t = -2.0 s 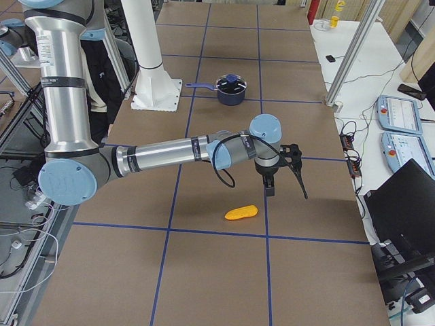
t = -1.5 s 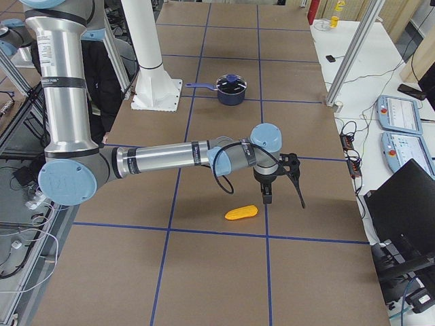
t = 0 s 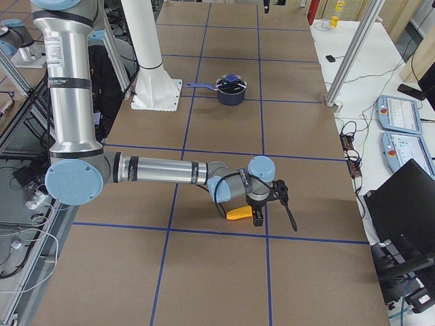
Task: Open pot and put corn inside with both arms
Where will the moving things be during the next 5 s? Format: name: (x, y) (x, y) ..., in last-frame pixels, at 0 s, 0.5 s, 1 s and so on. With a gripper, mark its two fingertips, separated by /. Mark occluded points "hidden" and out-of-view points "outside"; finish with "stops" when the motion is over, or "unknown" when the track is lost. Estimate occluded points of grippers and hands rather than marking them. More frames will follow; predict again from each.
yellow corn cob: (241, 213) (241, 213) (241, 214) (241, 215) (241, 215) (241, 215) (242, 214) (250, 198) (258, 182) (265, 168) (270, 162)
robot's left gripper: (266, 11)/(265, 13) (263, 16)/(262, 18) (263, 17)/(262, 19) (263, 17)/(262, 19) (263, 17)/(262, 20) (263, 17)/(261, 20) (262, 17)/(261, 20) (263, 20)/(262, 22) (261, 31)/(261, 34) (244, 41)/(245, 45) (229, 53)/(229, 57)
robot's right gripper: (252, 202)/(256, 223) (247, 204)/(251, 224) (243, 205)/(248, 225) (241, 210)/(247, 229) (242, 207)/(248, 226) (245, 209)/(249, 221) (245, 209)/(249, 219) (249, 201)/(252, 210) (262, 180)/(264, 189) (271, 164)/(274, 173) (276, 157)/(278, 166)

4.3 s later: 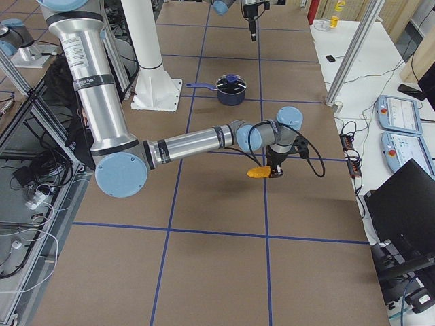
yellow corn cob: (263, 172) (269, 163) (271, 161) (272, 159) (273, 157) stops
robot's left gripper: (252, 38)/(253, 41) (234, 48)/(234, 52) (227, 60)/(227, 66) (230, 68)/(230, 75) (233, 71)/(233, 79) (235, 74)/(234, 82) (235, 74)/(234, 82) (234, 75)/(234, 83) stops
robot's right gripper: (268, 168)/(271, 176) (274, 160)/(277, 168) (277, 155)/(279, 163) stops

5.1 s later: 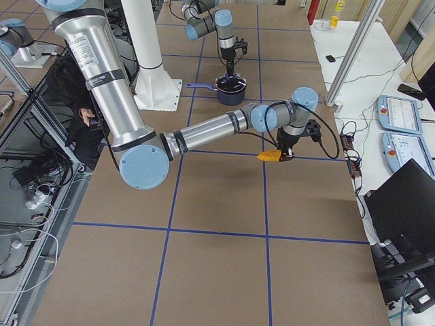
yellow corn cob: (273, 156) (271, 136) (269, 117) (262, 99) (251, 86) (240, 79) (231, 82) (228, 84) (230, 87) stops
glass lid with blue knob: (230, 82) (233, 71) (236, 59) (239, 51) hidden hidden (242, 44) (242, 44) hidden hidden hidden
robot's left gripper: (232, 76)/(231, 81) (233, 65)/(231, 70) (237, 52)/(235, 57) (243, 43)/(240, 47) (247, 42)/(244, 45) (243, 37)/(240, 40) stops
robot's right gripper: (278, 152)/(281, 160) (282, 140)/(284, 149) (277, 116)/(277, 124) (268, 96)/(267, 103) (256, 81)/(255, 87) (244, 76)/(242, 81) (235, 80)/(233, 85) (232, 84)/(231, 88) (238, 76)/(235, 86) (250, 69)/(247, 80) (255, 66)/(252, 78)

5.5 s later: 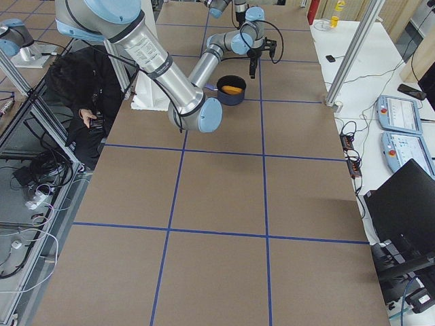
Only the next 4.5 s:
robot's left gripper: (243, 36)/(241, 40) (244, 37)/(241, 41) (243, 38)/(241, 42) (244, 37)/(241, 42) (244, 35)/(240, 39) (249, 18)/(245, 21) (252, 3)/(248, 6) outside outside outside
robot's right gripper: (255, 66)/(253, 78) (255, 66)/(253, 78) (255, 66)/(253, 78) (257, 66)/(255, 79) (265, 71)/(263, 84) (280, 99)/(282, 115) (283, 139)/(288, 157) (276, 168)/(281, 189) (268, 178)/(270, 201) (264, 181)/(267, 204)

